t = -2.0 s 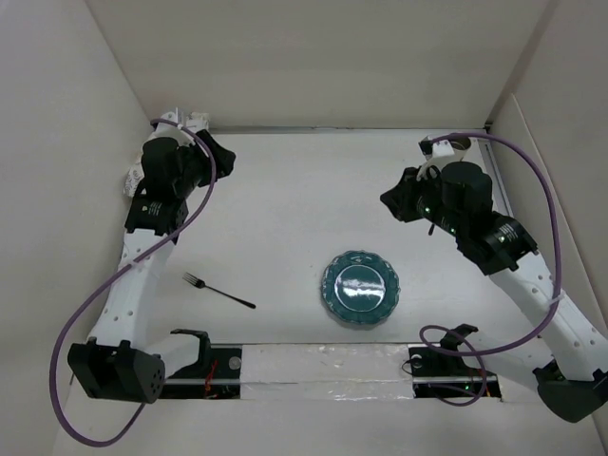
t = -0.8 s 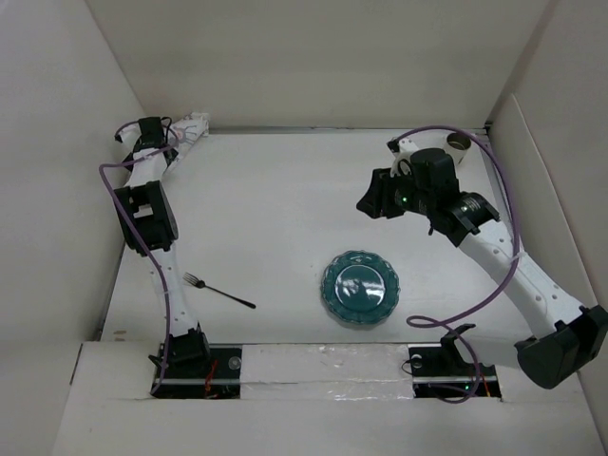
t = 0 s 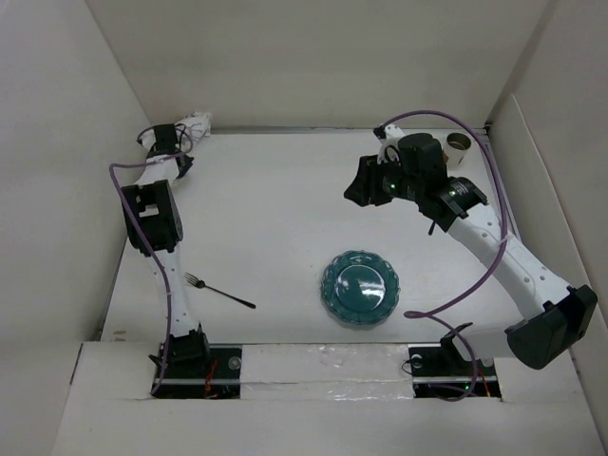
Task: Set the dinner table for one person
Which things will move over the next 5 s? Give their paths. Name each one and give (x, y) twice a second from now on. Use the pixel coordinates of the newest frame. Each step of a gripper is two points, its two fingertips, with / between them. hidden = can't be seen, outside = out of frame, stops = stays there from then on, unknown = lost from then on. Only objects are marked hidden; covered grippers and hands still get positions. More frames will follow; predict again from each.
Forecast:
animal-print cloth placemat: (171, 144) (251, 136) (279, 174) (271, 190) (271, 190) (273, 184) (286, 155) (313, 186) stops
robot's left gripper: (187, 169)/(188, 168) (259, 120)/(261, 119) (275, 168)/(277, 167) (244, 187)/(266, 180) (221, 230)/(245, 216) (242, 192)/(244, 191) (220, 141)/(228, 136) (220, 209)/(241, 198) (232, 214)/(247, 206) (239, 205)/(241, 204) (232, 174)/(234, 173)
robot's right gripper: (344, 193)/(355, 191) (345, 187)/(360, 183) (328, 198)/(352, 197) (317, 208)/(332, 210) (297, 198)/(312, 201) (305, 181)/(305, 181) (343, 99)/(346, 100) (377, 180)/(377, 180) (383, 209)/(386, 209) (389, 213)/(399, 215) (371, 228)/(386, 234)

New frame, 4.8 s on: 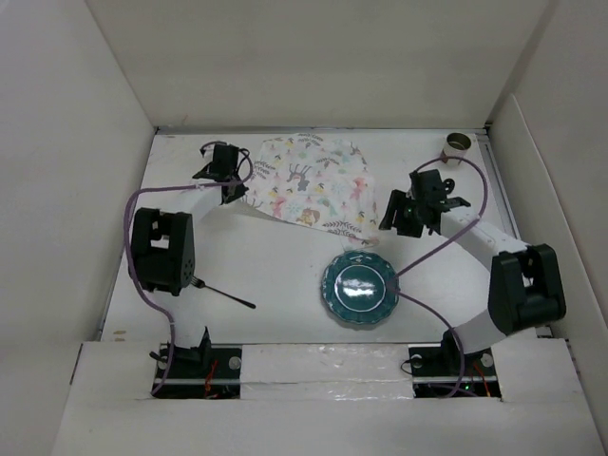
animal-print cloth placemat: (313, 185) (304, 188) (320, 165) (325, 167) (312, 198) (312, 199) (313, 200) (317, 206) (315, 176) (312, 128) (317, 177)
robot's left gripper: (236, 194)/(238, 193) (232, 170)/(234, 169) (241, 151)/(243, 150) (236, 161)/(238, 160) (223, 189)/(225, 187) (224, 198)/(226, 197) (216, 224)/(219, 222) (218, 243)/(220, 242) (220, 161)/(223, 160) (199, 105)/(201, 104) (225, 237)/(227, 235)
robot's right gripper: (380, 227)/(395, 232) (353, 214)/(365, 220) (357, 191)/(357, 191) (353, 161)/(371, 163) (381, 226)/(392, 228) (384, 239)/(388, 241) (407, 223)/(407, 223) (410, 231)/(410, 231) (408, 184)/(408, 184) (429, 102)/(429, 102) (409, 218)/(409, 218)

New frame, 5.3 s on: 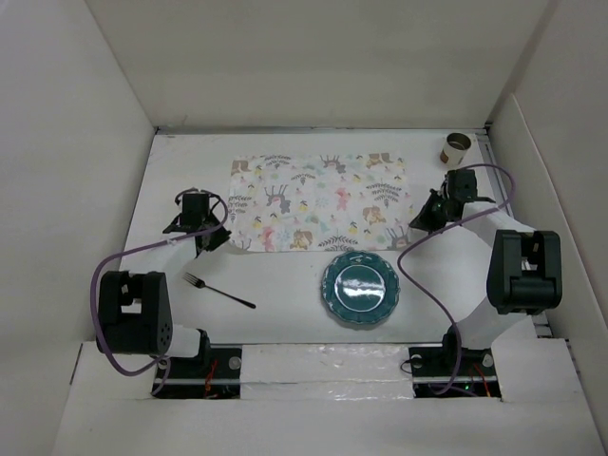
teal plate: (360, 288) (360, 288) (360, 288) (360, 288) (356, 288) (351, 281) (347, 242) (321, 211) (313, 203) (315, 208) (315, 208)
robot's left gripper: (225, 238)/(227, 237) (221, 250)/(223, 249) (207, 239)/(223, 228) (236, 197)/(241, 195) (241, 184)/(249, 181) (239, 184)/(249, 181) (233, 181)/(244, 177) (234, 183)/(245, 180) (233, 183)/(244, 179) (236, 183)/(242, 181) (282, 173)/(289, 174)
robot's right gripper: (410, 225)/(410, 225) (412, 242)/(412, 242) (411, 228)/(426, 237) (396, 270)/(410, 279) (384, 281)/(390, 287) (382, 281)/(382, 281) (376, 237)/(377, 237) (344, 182)/(344, 182) (338, 203)/(340, 205) (365, 200)/(368, 202) (465, 132)/(475, 143)

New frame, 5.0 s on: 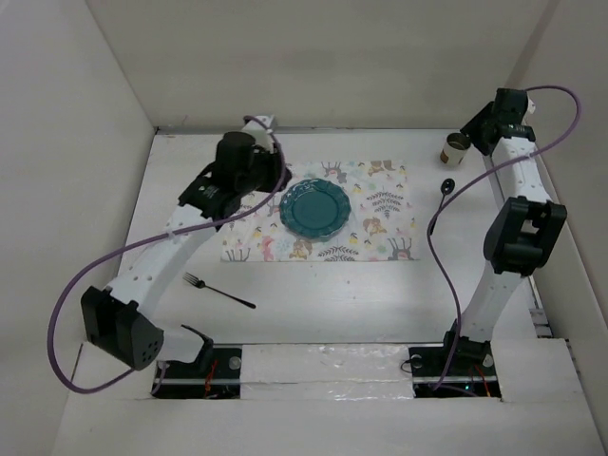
cream metal cup: (456, 149) (455, 149) (451, 149) (420, 136) (384, 154) (388, 165) stops
black spoon: (441, 205) (441, 205) (441, 205) (441, 205) (441, 205) (441, 205) (441, 205) (441, 205) (441, 206) (413, 204) (373, 201)
robot's left gripper: (283, 173)/(290, 174) (296, 198)/(309, 200) (294, 198)/(307, 200) (290, 192)/(303, 194) (277, 188)/(291, 189) (277, 192)/(291, 193) (275, 189)/(289, 189) (278, 176)/(287, 177) (275, 179)/(284, 180) (265, 174)/(276, 175) (238, 173)/(252, 169)
robot's right gripper: (465, 132)/(475, 143) (462, 141)/(473, 152) (467, 153)/(467, 153) (444, 138)/(444, 138) (402, 162)/(402, 162) (402, 166)/(403, 166) (426, 158)/(426, 158) (439, 198)/(447, 202) (442, 206)/(443, 206) (450, 189)/(450, 189) (372, 202)/(372, 202)

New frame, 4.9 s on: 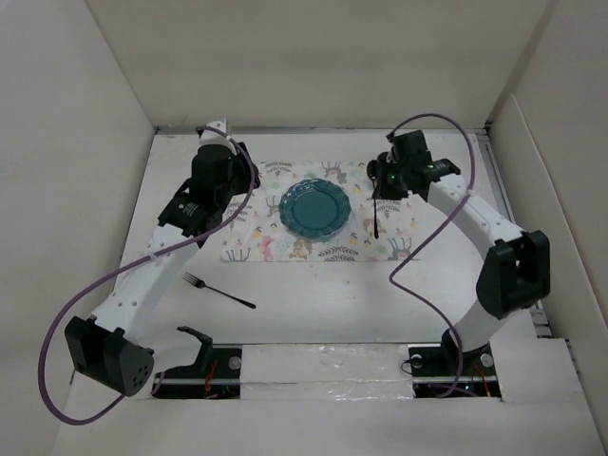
black spoon: (374, 199) (365, 215) (364, 209) stops
robot's left gripper: (241, 171)/(256, 168) (237, 198)/(252, 193) (237, 201)/(251, 196) (242, 197)/(245, 196) (228, 174)/(236, 171) (182, 164)/(196, 156) (186, 175)/(200, 168) (188, 179)/(202, 172) stops
robot's right gripper: (376, 196)/(376, 196) (365, 215)/(365, 215) (365, 207)/(365, 207) (359, 199)/(370, 200) (271, 246)/(271, 246) (216, 305)/(225, 293) (219, 295)/(223, 290) (218, 295)/(225, 287) (217, 285)/(223, 278) (218, 282)/(225, 273) (221, 287)/(225, 280)

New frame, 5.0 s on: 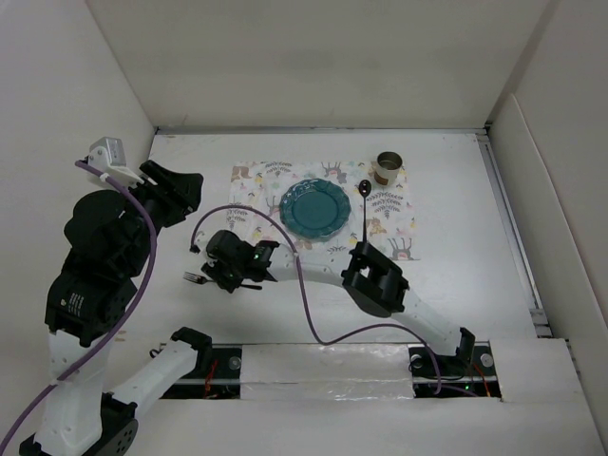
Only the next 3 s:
black fork: (222, 282) (227, 267) (249, 214) (260, 197) (258, 211) (261, 217) (261, 218)
robot's left gripper: (187, 180)/(202, 173) (188, 181)/(203, 174) (209, 208)/(224, 203) (210, 209)/(225, 204) (211, 211)/(226, 206) (211, 211)/(226, 206) (211, 197)/(229, 191)
robot's right gripper: (221, 287)/(225, 280) (221, 278)/(221, 278) (267, 198)/(267, 198) (261, 194)/(261, 194) (260, 209)/(260, 209) (260, 213)/(265, 214) (254, 189)/(272, 192)

